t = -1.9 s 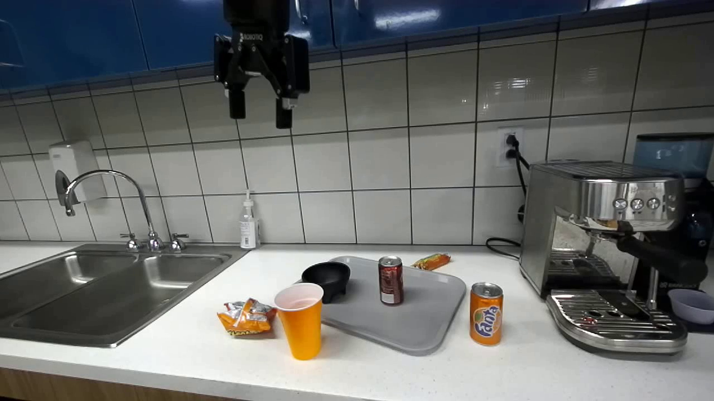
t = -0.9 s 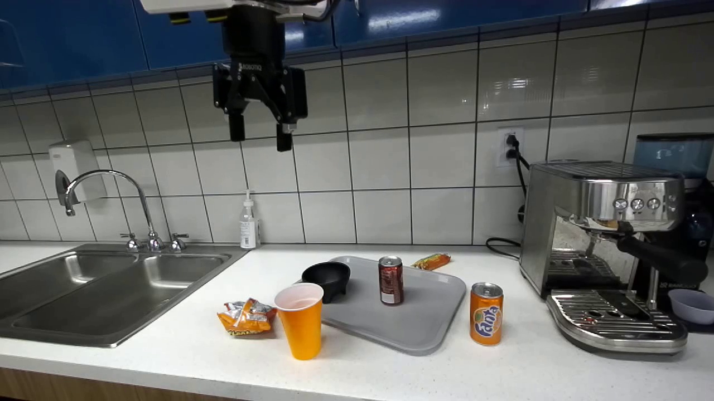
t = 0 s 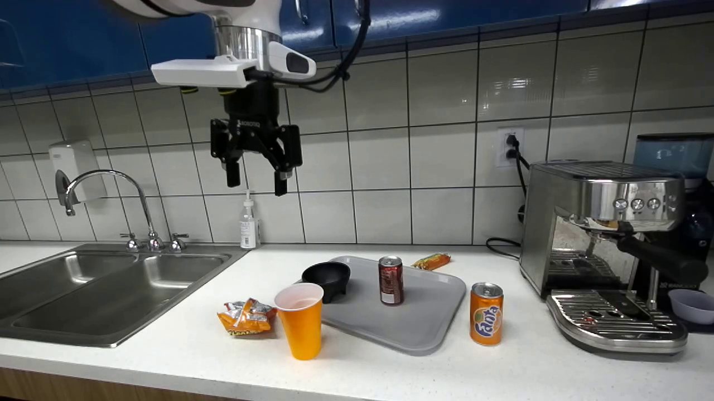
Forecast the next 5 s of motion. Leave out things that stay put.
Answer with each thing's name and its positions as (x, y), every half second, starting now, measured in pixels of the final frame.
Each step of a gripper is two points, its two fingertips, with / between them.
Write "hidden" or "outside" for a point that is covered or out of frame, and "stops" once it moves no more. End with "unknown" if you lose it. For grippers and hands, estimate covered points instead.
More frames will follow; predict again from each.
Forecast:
gripper: (282, 194)/(237, 187) (286, 215)/(242, 210) (297, 237)/(255, 233) (298, 250)/(257, 248) (300, 255)/(261, 255) (307, 260)/(269, 260) (315, 265)/(280, 266) (321, 268)/(287, 270) (325, 272)/(291, 274) (322, 275)/(295, 277) (314, 277)/(307, 277)

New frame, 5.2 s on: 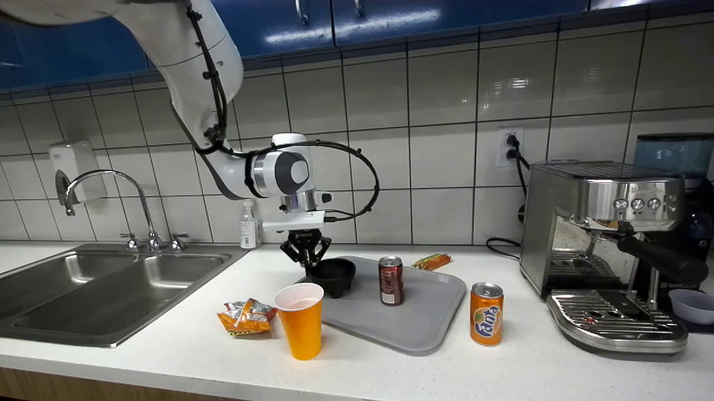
black bowl: (331, 277) (328, 276) (312, 271) (294, 266) (271, 269) (250, 275) (241, 281) (233, 285) stops
gripper: (313, 275)/(310, 275) (309, 274)/(306, 274) (294, 269)/(291, 270) (275, 263)/(272, 264) (253, 270)/(250, 270) (227, 277)/(224, 278) (213, 282)/(210, 283) (223, 275)/(202, 281) (243, 252)/(207, 261) (263, 242)/(228, 250) (288, 235)/(253, 242)

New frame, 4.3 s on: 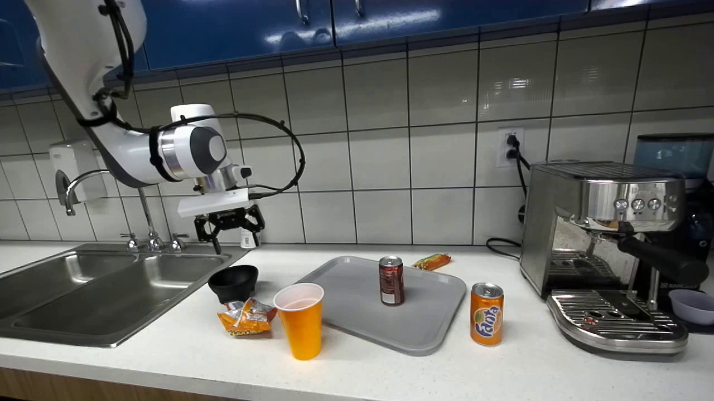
gripper: (256, 244)/(221, 253) (279, 237)/(245, 245) (304, 231)/(269, 237) (335, 231)/(300, 236) (365, 233)/(330, 235) (385, 239)/(350, 239) (397, 252)/(362, 250) (403, 263)/(368, 260) (405, 270)/(372, 268) (402, 273)/(379, 271) (395, 268)/(373, 267)

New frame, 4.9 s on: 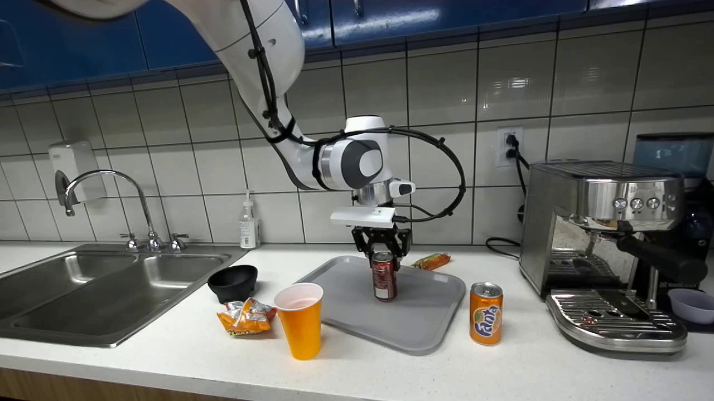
dark red soda can: (384, 276) (363, 265) (340, 257) (317, 256) (294, 257) (274, 259) (264, 261) (262, 262) (263, 264) stops
gripper: (397, 270)/(375, 268) (378, 257)/(357, 256) (352, 250)/(331, 249) (328, 250)/(308, 249) (306, 250)/(286, 249) (284, 252)/(263, 252) (274, 253)/(253, 254) (274, 255)/(253, 256) (275, 256)/(254, 257) (281, 254)/(253, 255) (289, 245)/(258, 247)

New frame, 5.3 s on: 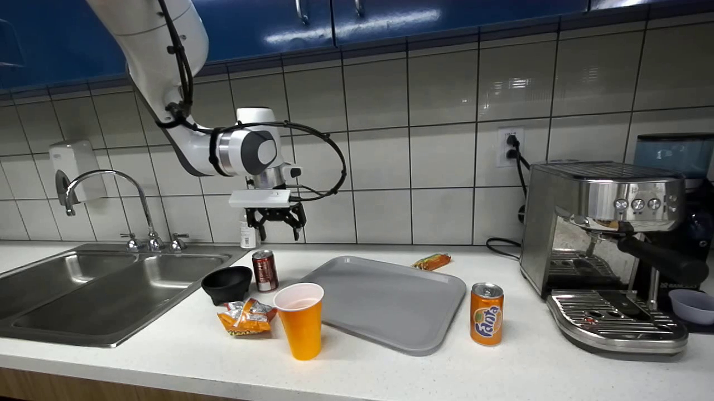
gripper: (296, 239)/(265, 240) (311, 230)/(280, 232) (323, 230)/(290, 231) (321, 234)/(286, 235) (309, 243)/(269, 244) (291, 258)/(246, 260) (272, 271)/(224, 275) (264, 276)/(215, 281) stops

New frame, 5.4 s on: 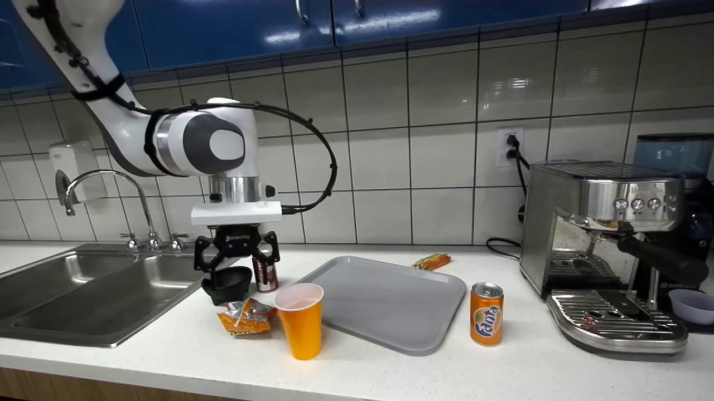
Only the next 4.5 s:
gripper: (264, 282)/(217, 290) (267, 285)/(223, 293) (270, 287)/(227, 295) (274, 288)/(233, 298) (274, 292)/(233, 302) (277, 296)/(236, 305) (278, 296)/(238, 305) (269, 301)/(251, 306) (260, 304)/(260, 304) (262, 300)/(261, 300)

